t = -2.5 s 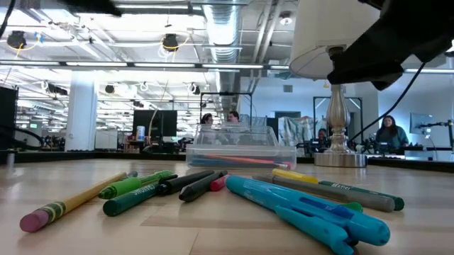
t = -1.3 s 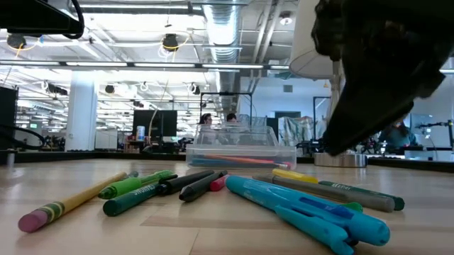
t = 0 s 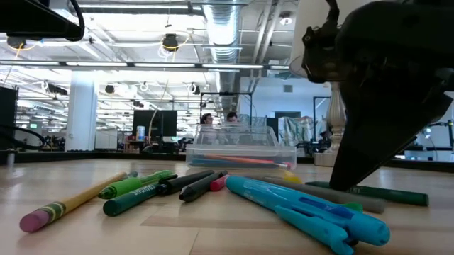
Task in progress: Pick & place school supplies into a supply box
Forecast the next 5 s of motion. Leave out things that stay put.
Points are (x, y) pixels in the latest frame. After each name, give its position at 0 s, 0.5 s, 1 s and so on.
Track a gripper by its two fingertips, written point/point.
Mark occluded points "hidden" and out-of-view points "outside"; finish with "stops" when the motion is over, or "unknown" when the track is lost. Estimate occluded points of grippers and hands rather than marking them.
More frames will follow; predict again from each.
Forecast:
dark green marker: (366, 193) (382, 189) (389, 189) (402, 189) (414, 189) (414, 189) (415, 189) (421, 190) (339, 148) (276, 127) (255, 144)
robot's left gripper: (80, 32)/(67, 28) (79, 33)/(65, 29) (79, 33)/(65, 29) (79, 33)/(65, 29) (79, 35)/(65, 32) (79, 36)/(65, 32) (79, 36)/(65, 32) (79, 36)/(65, 32) (83, 34)/(71, 33) (110, 44)/(105, 49) (122, 57)/(118, 64)
robot's right gripper: (340, 193)/(343, 193) (399, 214)/(397, 212) (410, 214)/(409, 214) (424, 201)/(424, 201) (426, 202)/(426, 201) (424, 201)/(424, 201) (425, 201)/(424, 201) (431, 197)/(431, 197) (381, 138)/(381, 138) (265, 127)/(266, 127) (256, 136)/(256, 135)

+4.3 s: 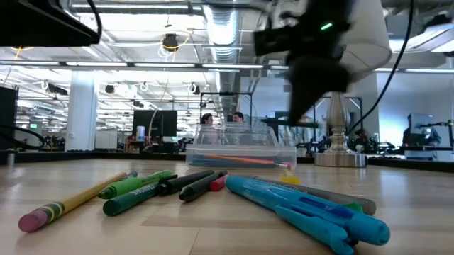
dark green marker: (289, 123) (256, 132) (253, 161) stops
robot's left gripper: (100, 40)/(92, 42) (120, 51)/(116, 58) (121, 59)/(117, 65) (120, 67)/(111, 72) (113, 87)/(93, 91) (145, 69)/(128, 75) (162, 107)/(143, 112) (161, 148)/(137, 155) (151, 154)/(126, 161) (157, 152)/(134, 159) (153, 173)/(128, 181)
robot's right gripper: (291, 125)/(291, 125) (255, 132)/(255, 132) (255, 137)/(257, 134) (249, 96)/(252, 93) (283, 52)/(282, 52) (353, 39)/(348, 43) outside/(386, 1) outside/(390, 3) outside/(390, 3) outside/(390, 3) outside/(390, 7)

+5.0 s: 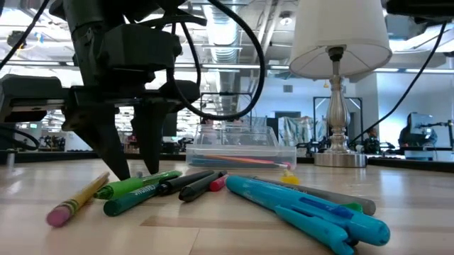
dark teal pen: (136, 178) (136, 178) (136, 178) (138, 172) (137, 171) (136, 170) (163, 151) (202, 121) (235, 112) (235, 133) (234, 160)
light green pen: (138, 183) (138, 183) (159, 183) stops
green marker with white lettering: (140, 195) (140, 195) (153, 195) stops
robot's left gripper: (153, 173)/(128, 181) (146, 177)/(122, 182) (133, 180)/(128, 181) (126, 177)/(123, 178) (128, 176)/(122, 178) (131, 177)/(130, 177) (153, 160)/(152, 160) (197, 115)/(197, 115) (233, 108)/(233, 109) (230, 126)/(230, 126) (219, 119)/(216, 121)
robot's right gripper: outside/(390, 7) outside/(390, 7) outside/(390, 7) outside/(390, 8) (405, 7)/(388, 15) (404, 9)/(387, 17) (404, 13)/(387, 20) (404, 15)/(388, 22) (405, 18)/(388, 24) (402, 28)/(386, 33) (362, 48)/(353, 51)

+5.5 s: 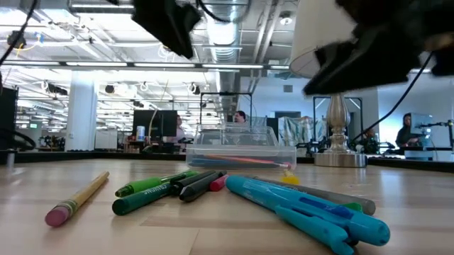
yellow marker: (289, 178) (289, 178) (289, 178) (289, 178) (285, 177) (279, 175) (290, 174) (286, 162) (272, 141) (253, 120) (239, 125)
robot's left gripper: (190, 56)/(182, 54) (130, 34)/(121, 30) (111, 24)/(102, 20) (109, 24)/(101, 20) (100, 19)/(90, 14) (85, 38)/(74, 34) (75, 80)/(64, 81) stops
robot's right gripper: (316, 92)/(305, 93) (293, 136)/(281, 131) (295, 167)/(280, 160) (297, 169)/(281, 162) (295, 181)/(280, 174) (303, 192)/(301, 192) (321, 191)/(320, 190) (322, 191)/(321, 190) (310, 162)/(310, 162) (264, 123)/(264, 123) (246, 128)/(247, 128)

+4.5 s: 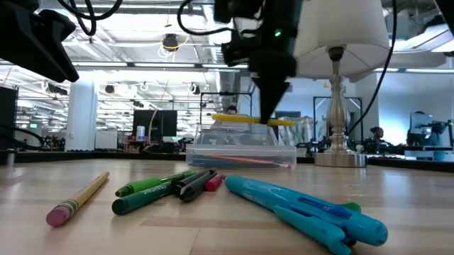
yellow marker: (253, 120) (239, 125) (236, 158) stops
yellow pencil with pink eraser: (79, 198) (79, 198) (79, 198) (79, 198) (79, 198) (79, 198) (79, 198) (79, 198) (79, 198) (111, 192) (103, 185)
light green pen: (156, 183) (156, 183) (156, 183) (156, 183) (156, 183) (156, 183) (156, 183) (156, 183) (156, 183) (165, 183) (167, 183)
green marker with white lettering: (150, 195) (150, 195) (150, 195) (150, 195) (150, 195) (150, 195) (150, 195) (150, 195) (150, 195) (170, 193) (177, 192)
robot's left gripper: (77, 80)/(65, 80) (77, 80)/(65, 81) (77, 80)/(65, 80) (86, 60)/(62, 59) (120, 148)/(98, 153) (115, 148)/(89, 153) (121, 143)/(95, 149) (115, 159)/(87, 167) (108, 191)/(79, 198) (100, 186)/(95, 187) (84, 196)/(80, 197)
robot's right gripper: (264, 123)/(264, 123) (246, 128)/(247, 128) (242, 127)/(244, 127) (242, 119)/(241, 119) (273, 96)/(265, 94) (314, 7)/(304, 14) outside outside outside outside outside/(364, 6)

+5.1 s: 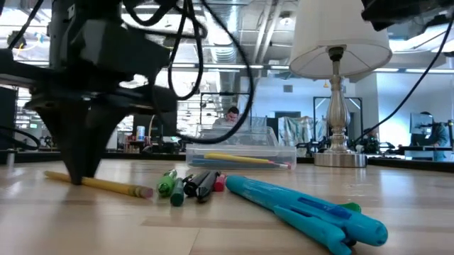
yellow pencil with pink eraser: (99, 183) (85, 180) (77, 179) (92, 177) (120, 174) (125, 174) (124, 174) (115, 174) (104, 174) (71, 164) (89, 167)
light green pen: (167, 183) (167, 183) (167, 183) (169, 182) (172, 182) (172, 182) (175, 181) (188, 176) stops
robot's left gripper: (75, 191)/(71, 191) (65, 187)/(58, 188) (70, 187)/(69, 187) (73, 173)/(73, 173) (103, 137)/(103, 137) (148, 150)/(138, 154) (139, 179)/(124, 184) (119, 192)/(118, 193) (107, 192)/(106, 192) (101, 164)/(101, 164) (110, 148)/(110, 148)
robot's right gripper: (385, 3)/(365, 15) (385, 69)/(366, 73) (371, 80)/(356, 82) (371, 79)/(356, 81) (371, 79)/(356, 81) (372, 79)/(357, 82) stops

